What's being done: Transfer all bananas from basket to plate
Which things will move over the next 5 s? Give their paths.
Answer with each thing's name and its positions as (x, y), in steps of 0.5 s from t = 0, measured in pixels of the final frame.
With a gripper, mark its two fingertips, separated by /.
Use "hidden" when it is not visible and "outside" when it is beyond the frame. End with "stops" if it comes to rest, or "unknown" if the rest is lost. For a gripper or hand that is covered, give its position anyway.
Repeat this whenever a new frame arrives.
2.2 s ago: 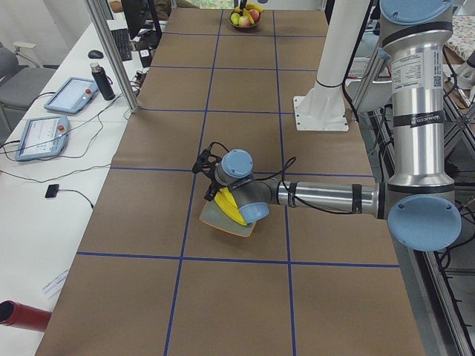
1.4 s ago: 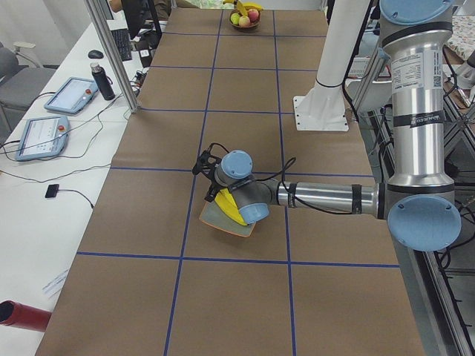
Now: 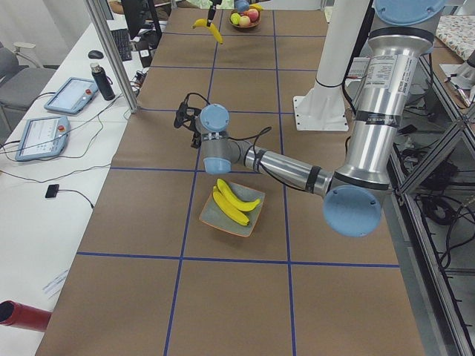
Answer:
yellow banana: (209, 28) (210, 41) (211, 54) (212, 63) (213, 64) (214, 66) (213, 70) (212, 87) (209, 121) (206, 156) (202, 179)
robot's left gripper: (194, 140)/(202, 119) (204, 99)/(211, 79) (212, 90)/(219, 71) (222, 86)/(230, 67) (233, 85)/(241, 66) (235, 82)/(241, 66) (236, 79)/(240, 71) (236, 85)/(240, 78) (231, 120)/(234, 113) (227, 164)/(231, 156) (220, 199)/(225, 192)
robot's right gripper: (206, 32)/(206, 31) (197, 52)/(197, 53) (204, 63)/(206, 64) (212, 67)/(214, 68) (215, 66)/(218, 68) (218, 67)/(220, 69) (217, 62)/(219, 65) (209, 52)/(213, 57) (201, 49)/(205, 48) (206, 46)/(207, 41) (213, 39)/(211, 33)

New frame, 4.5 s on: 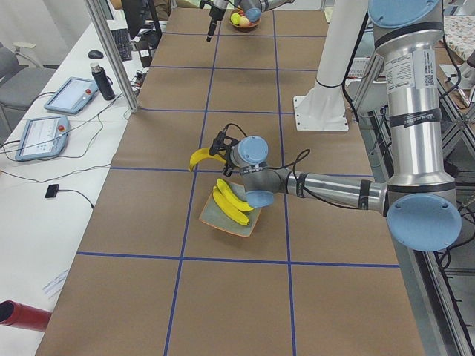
yellow banana: (206, 156) (202, 180) (201, 197) (208, 202) (215, 207) (220, 209) (225, 212) stops
robot's left gripper: (227, 165)/(231, 157) (220, 200)/(225, 193) (216, 222)/(223, 217) (225, 224)/(232, 219) (230, 225)/(237, 219) (226, 224)/(239, 214) (224, 212)/(241, 198) (219, 206)/(235, 191) stops
robot's right gripper: (206, 46)/(207, 40) (213, 39)/(211, 32) (214, 38)/(212, 31) (214, 38)/(212, 31) (214, 38)/(212, 31) (214, 38)/(212, 31) (216, 31)/(214, 25) (228, 17)/(225, 11) (236, 12)/(233, 4) (242, 15)/(239, 7) (245, 15)/(244, 6)

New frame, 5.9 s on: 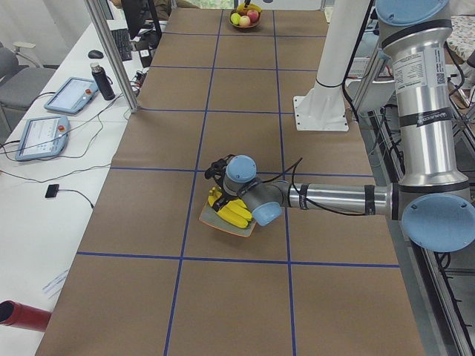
yellow banana: (249, 8) (246, 3) (240, 1) (229, 5) (219, 8) (210, 22) (208, 50) (214, 62) (214, 66) (214, 70) (214, 71)
robot's left gripper: (219, 207)/(236, 193) (219, 209)/(235, 194) (219, 209)/(235, 194) (216, 194)/(231, 178) (207, 158)/(216, 138) (210, 111)/(215, 91) (219, 87)/(224, 66) (223, 84)/(228, 64) (225, 83)/(230, 62) (233, 82)/(238, 62) (235, 78)/(238, 67)
robot's right gripper: (243, 15)/(243, 11) (240, 12)/(240, 8) (235, 1)/outside outside (207, 10)/(208, 8) (200, 35)/(202, 34) (203, 56)/(206, 56) (211, 66)/(214, 66) (215, 68)/(218, 69) stops

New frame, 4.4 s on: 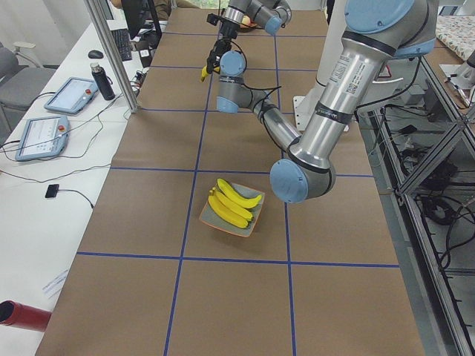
yellow banana: (214, 70) (214, 70) (214, 75) (213, 81) (213, 98) (213, 129) (213, 160) (214, 193) (215, 215) (217, 218) (219, 220)
robot's left gripper: (231, 82)/(236, 62) (234, 80)/(238, 65) (234, 77)/(236, 68) (233, 79)/(235, 70) (234, 106)/(237, 97) (235, 141)/(241, 134) (229, 176)/(236, 170) (229, 220)/(237, 215) (231, 230)/(238, 224) (229, 227)/(240, 219) (225, 221)/(243, 208)
robot's right gripper: (215, 67)/(218, 68) (215, 67)/(217, 68) (214, 67)/(217, 68) (208, 56)/(213, 58) (202, 51)/(206, 49) (203, 45)/(205, 40) (204, 42)/(205, 34) stops

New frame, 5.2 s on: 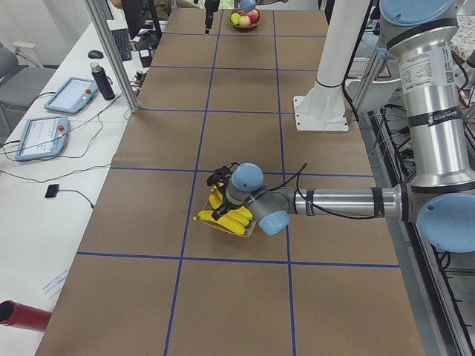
robot's left gripper: (220, 217)/(237, 203) (197, 221)/(211, 202) (193, 250)/(207, 227) (203, 266)/(213, 239) (204, 254)/(209, 226) (208, 262)/(214, 235) (214, 267)/(222, 241) (221, 274)/(229, 248) (223, 272)/(230, 246) (223, 268)/(231, 242) (225, 268)/(232, 242)
robot's right gripper: (205, 38)/(205, 30) (209, 28)/(208, 21) (220, 19)/(217, 13) (229, 17)/(227, 10) (233, 15)/(231, 8) (235, 14)/(233, 7) (237, 13)/(235, 7) (238, 14)/(236, 7) (239, 14)/(238, 7) (240, 13)/(239, 6) (242, 11)/(241, 4)

